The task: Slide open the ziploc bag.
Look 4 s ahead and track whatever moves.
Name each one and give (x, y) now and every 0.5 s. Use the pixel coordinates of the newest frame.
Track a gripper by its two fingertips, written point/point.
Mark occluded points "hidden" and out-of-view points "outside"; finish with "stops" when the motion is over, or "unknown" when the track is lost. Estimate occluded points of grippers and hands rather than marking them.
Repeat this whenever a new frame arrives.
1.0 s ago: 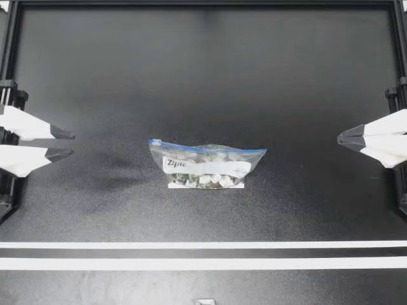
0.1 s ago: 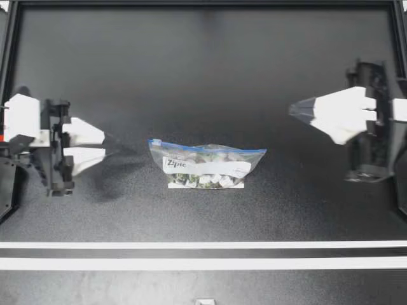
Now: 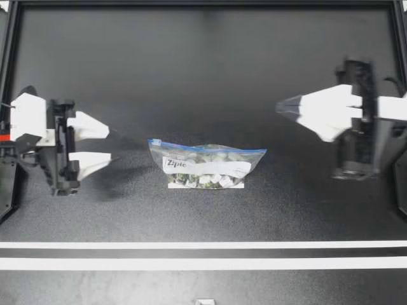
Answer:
robot's left gripper: (114, 126)/(118, 155) (138, 124)/(143, 152) (147, 131)/(149, 144) (149, 137)/(149, 137) (149, 138)/(149, 138) (146, 138)/(146, 138) stops
robot's right gripper: (285, 105)/(285, 104) (195, 127)/(198, 94) (158, 139)/(161, 108) (160, 155)/(162, 125) (163, 149)/(164, 132) (185, 141)/(185, 138) (238, 140)/(238, 137) (268, 141)/(268, 139) (270, 142)/(270, 140)

